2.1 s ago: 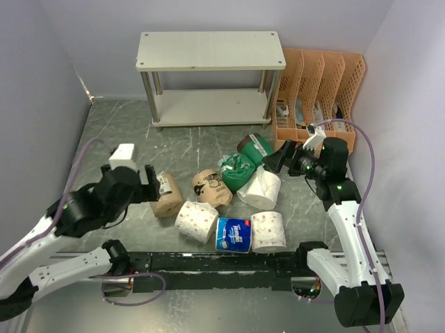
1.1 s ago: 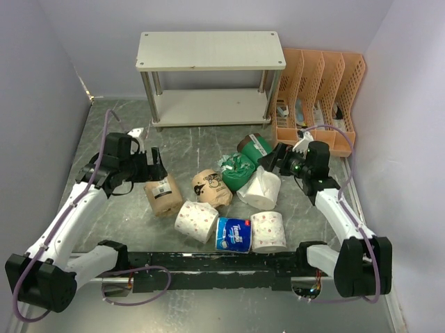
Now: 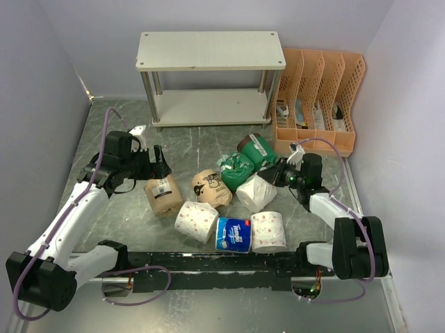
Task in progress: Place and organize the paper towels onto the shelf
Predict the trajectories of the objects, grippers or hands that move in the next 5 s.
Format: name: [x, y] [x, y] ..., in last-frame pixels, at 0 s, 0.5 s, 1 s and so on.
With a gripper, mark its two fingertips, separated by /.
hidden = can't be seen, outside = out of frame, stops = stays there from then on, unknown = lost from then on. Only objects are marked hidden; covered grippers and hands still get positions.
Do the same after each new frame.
plain white paper roll: [257, 193] [266, 179] [276, 196] [284, 195] [287, 198] [287, 199] [287, 199] [287, 199] [274, 187] [255, 170] [236, 153]
robot's left gripper: [149, 171]/[170, 171] [150, 172]/[171, 171] [150, 172]/[171, 171] [150, 172]/[171, 171] [149, 171]/[170, 171] [149, 171]/[170, 171] [151, 171]/[173, 172] [153, 171]/[175, 173] [155, 173]/[177, 176] stops
robot's right gripper: [260, 174]/[261, 174] [270, 150]/[271, 150] [272, 117]/[273, 118] [263, 150]/[286, 156] [253, 193]/[279, 194] [252, 205]/[277, 195] [270, 196]/[295, 192] [272, 203]/[295, 199] [280, 203]/[291, 201] [274, 196]/[281, 196] [238, 164]/[246, 166]

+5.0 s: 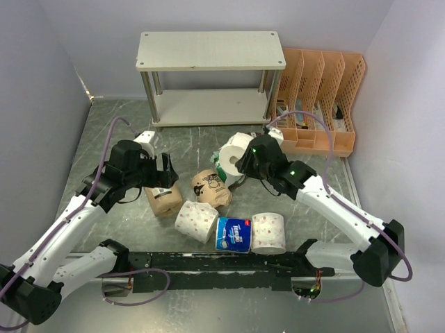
plain white paper roll: [236, 154] [238, 128] [241, 107] [244, 95] [250, 96] stops
robot's left gripper: [155, 174]/[177, 177] [154, 173]/[176, 176] [154, 174]/[176, 176] [152, 174]/[175, 176] [152, 174]/[175, 176] [152, 175]/[175, 176] [148, 171]/[171, 172] [152, 164]/[174, 167] [155, 168]/[171, 164] [151, 172]/[167, 167] [152, 179]/[166, 175]
robot's right gripper: [239, 164]/[246, 166] [244, 132]/[249, 136] [242, 111]/[244, 116] [241, 100]/[240, 106] [249, 99]/[249, 105] [251, 92]/[250, 106] [239, 99]/[244, 117] [232, 147]/[247, 152] [233, 156]/[250, 155] [233, 164]/[251, 161] [233, 169]/[251, 166]

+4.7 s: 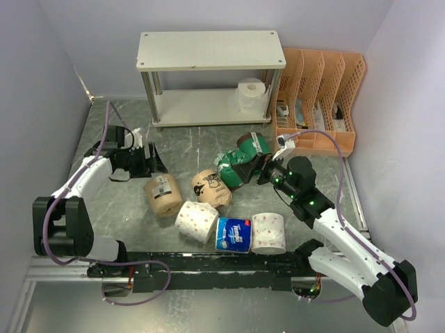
brown wrapped roll with white label: [163, 195] [166, 197] [170, 200] [177, 207] [176, 181] [174, 134] [161, 82] [153, 47] [152, 36] [148, 30] [155, 34]
floral patterned paper roll: [196, 221] [196, 221] [198, 223] [205, 227] [210, 230] stops
blue Tempo tissue pack: [234, 234] [234, 234] [235, 237] [241, 244] [245, 248] stops
floral patterned paper roll: [268, 233] [268, 233] [270, 233] [276, 233] [280, 233] stops
robot's left gripper: [151, 175]/[167, 171] [156, 181]/[168, 177] [163, 186]/[173, 184] [173, 192]/[176, 192] [173, 182]/[173, 182] [164, 118]/[164, 118] [173, 74]/[173, 74] [171, 36]/[171, 36] [154, 27]/[154, 27] [160, 21]/[160, 21] [165, 20]/[168, 22]
robot's right gripper: [233, 166]/[251, 163] [233, 170]/[250, 167] [230, 174]/[247, 170] [229, 177]/[246, 172] [229, 173]/[247, 168] [231, 168]/[251, 163] [233, 166]/[254, 162] [234, 165]/[254, 160] [241, 159]/[263, 156] [239, 159]/[261, 156] [243, 152]/[267, 151]

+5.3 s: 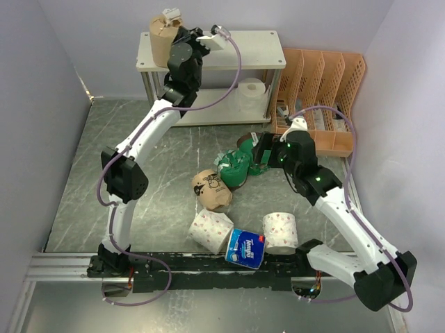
green wrapped roll: [233, 169] [233, 169] [233, 169] [233, 169] [233, 169] [233, 169] [233, 162] [233, 150] [233, 138] [251, 101] [281, 39]
robot's left gripper: [184, 26]/[188, 30] [179, 18]/[199, 35] [183, 6]/[209, 24] [169, 69]/[198, 88] [181, 143]/[198, 160] [158, 155]/[178, 163] stops
robot's right gripper: [253, 149]/[278, 151] [256, 158]/[281, 161] [264, 161]/[287, 169] [265, 157]/[284, 165] [251, 162]/[271, 165] [234, 165]/[252, 169] [232, 165]/[249, 169] [233, 165]/[238, 166] [241, 140]/[242, 140] [261, 100]/[262, 100] [297, 41]/[298, 42]

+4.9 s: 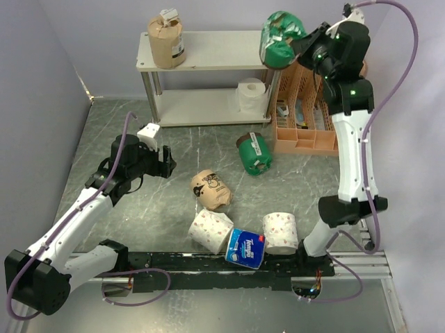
green wrapped roll: [281, 40] [285, 27] [279, 28] [273, 31] [269, 33] stops
floral patterned paper roll: [211, 230] [211, 230] [211, 230] [211, 230] [211, 230] [211, 230] [211, 230] [213, 230] [215, 230] [214, 212] [204, 165]
robot's left gripper: [157, 158]/[176, 164] [157, 159]/[176, 164] [155, 159]/[173, 164] [155, 159]/[173, 163] [159, 159]/[178, 165] [179, 192]/[190, 192] [184, 217]/[194, 215] [195, 218]/[208, 221] [202, 223]/[210, 225] [207, 205]/[215, 210] [187, 158]/[197, 165]
robot's right gripper: [294, 44]/[295, 44] [299, 29]/[300, 30] [290, 31]/[290, 32] [275, 19]/[287, 35] [285, 36]/[306, 49] [270, 129]/[290, 137] [267, 145]/[287, 151] [265, 149]/[285, 156] [266, 154]/[287, 162] [263, 167]/[284, 174] [262, 168]/[282, 175]

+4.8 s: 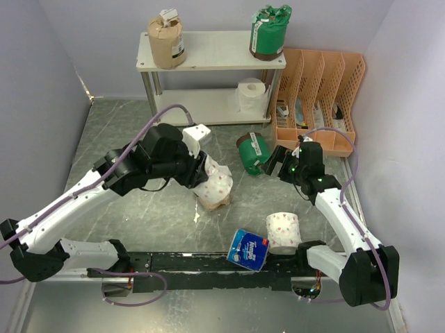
floral patterned paper roll: [211, 180] [187, 133] [198, 97] [214, 99] [220, 99] stops
robot's left gripper: [199, 171]/[208, 178] [188, 133]/[194, 141] [206, 95]/[212, 102] [221, 99]/[225, 107] [227, 95]/[232, 104] [227, 95]/[233, 106] [229, 97]/[240, 117] [201, 108]/[219, 129] [166, 139]/[188, 158] [164, 152]/[186, 168] [163, 152]/[185, 168]
robot's right gripper: [262, 167]/[283, 174] [262, 168]/[282, 175] [263, 169]/[284, 175] [267, 162]/[289, 166] [267, 151]/[290, 149] [258, 153]/[279, 146] [254, 161]/[275, 151] [253, 166]/[271, 153] [251, 159]/[265, 142] [252, 165]/[264, 147] [254, 153]/[259, 148]

